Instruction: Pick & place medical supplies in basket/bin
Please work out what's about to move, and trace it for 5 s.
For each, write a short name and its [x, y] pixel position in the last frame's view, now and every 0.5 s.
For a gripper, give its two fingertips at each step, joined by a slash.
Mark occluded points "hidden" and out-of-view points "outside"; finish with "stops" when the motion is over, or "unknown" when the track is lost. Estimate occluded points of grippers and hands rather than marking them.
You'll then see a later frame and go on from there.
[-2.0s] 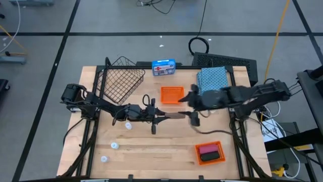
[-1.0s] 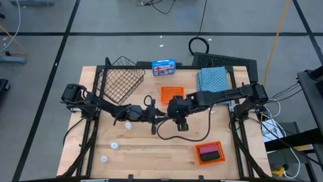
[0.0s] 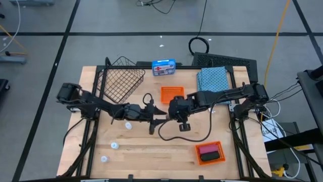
brown bandage pack: [175, 116] [190, 129] [203, 140] [208, 149] [212, 154] [212, 154] [212, 154] [212, 154] [210, 155] [208, 156] [207, 157]
robot's left gripper: [168, 114]/[168, 120] [146, 103]/[147, 112] [131, 97]/[133, 105] stops
robot's right gripper: [175, 119]/[174, 117] [190, 131]/[189, 128] [204, 143]/[204, 140] [209, 152]/[209, 149] [212, 155]/[211, 153] [212, 157]/[211, 155] [212, 157]/[211, 152] [212, 157]/[211, 152] [212, 159]/[210, 153] [211, 160]/[209, 154] [202, 162]/[199, 156]

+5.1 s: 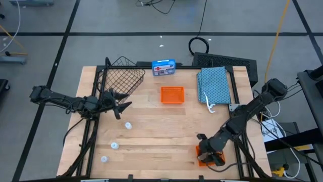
brown bandage pack: [207, 157] hidden [215, 156] stops
orange plastic basket: [210, 154] [214, 156] [218, 157] stops
robot's right gripper: [202, 162]/[199, 157] [205, 160]/[202, 155] [205, 157]/[203, 151] [206, 148]/[203, 142] [204, 126]/[203, 120] [197, 129]/[196, 123] [191, 110]/[191, 105] [193, 86]/[196, 81] [195, 82]/[197, 78] [194, 79]/[198, 75] [203, 82]/[213, 77]

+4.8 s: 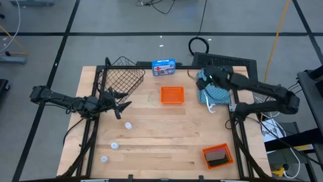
blue patterned folded gown: [213, 86] [213, 86] [213, 85] [212, 84] [212, 84] [206, 79] [201, 74] [194, 72] [186, 84] [181, 96] [174, 101]
robot's left gripper: [129, 94]/[132, 102] [129, 94]/[132, 102] [129, 94]/[132, 102] [129, 94]/[132, 102] [129, 94]/[132, 102] [129, 94]/[132, 102] [129, 94]/[132, 102] [129, 94]/[132, 102] [129, 94]/[132, 101] [129, 93]/[131, 98] [141, 97]/[142, 100]
robot's right gripper: [199, 77]/[207, 72] [209, 85]/[219, 82] [207, 90]/[216, 87] [209, 91]/[214, 89] [210, 89]/[211, 89] [209, 78]/[209, 78] [204, 71]/[205, 71] [198, 72]/[198, 71] [191, 85]/[191, 84] [188, 98]/[188, 97] [182, 98]/[182, 98]

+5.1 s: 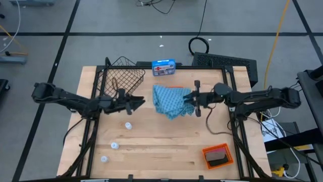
blue patterned folded gown: [173, 101] [174, 97] [175, 93] [175, 94] [175, 93] [176, 91] [176, 90] [176, 89] [176, 89] [174, 87] [154, 81]
robot's left gripper: [145, 98]/[146, 101] [155, 91]/[159, 96] [157, 89]/[159, 89] [163, 92]/[164, 91] [167, 92]/[167, 92] [167, 91]/[168, 91] [164, 88]/[167, 87] [163, 86]/[166, 86] [164, 85]/[165, 85] [164, 81]/[164, 81] [146, 68]/[147, 68]
robot's right gripper: [181, 99]/[181, 98] [180, 95]/[180, 94] [180, 92]/[181, 91] [180, 92]/[181, 91] [181, 89]/[181, 89] [182, 87]/[182, 86] [180, 87]/[180, 86] [180, 87]/[180, 87] [180, 88]/[180, 87] [179, 91]/[180, 88] [185, 102]/[186, 95]

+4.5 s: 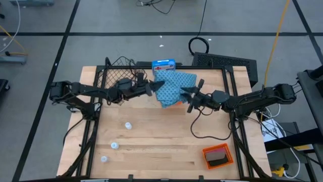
blue patterned folded gown: [174, 87] [154, 81] [134, 74] [121, 70] [118, 71] [119, 71] [122, 72] [123, 74] [124, 75] [124, 75] [122, 78]
robot's left gripper: [164, 81]/[164, 81] [146, 68]/[147, 68] [119, 60]/[120, 60] [112, 64]/[112, 64] [112, 69]/[112, 69] [113, 68]/[113, 68] [120, 68]/[120, 68] [120, 73]/[120, 73] [121, 76]/[123, 75] [112, 74]/[116, 74] [105, 75]/[110, 74]
robot's right gripper: [179, 91]/[180, 88] [185, 102]/[186, 95] [195, 99]/[196, 93] stops

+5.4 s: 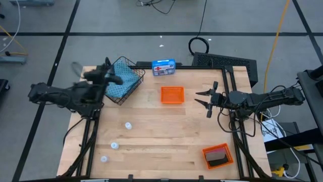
robot's left gripper: [107, 63]/[115, 64] [129, 67]/[132, 68] [128, 81]/[128, 81] [122, 91]/[122, 91] [115, 84]/[115, 84] [114, 89]/[114, 89] [117, 80]/[117, 80] [118, 91]/[118, 91] [135, 126]/[135, 126] [138, 143]/[138, 146] [103, 169]/[108, 172]

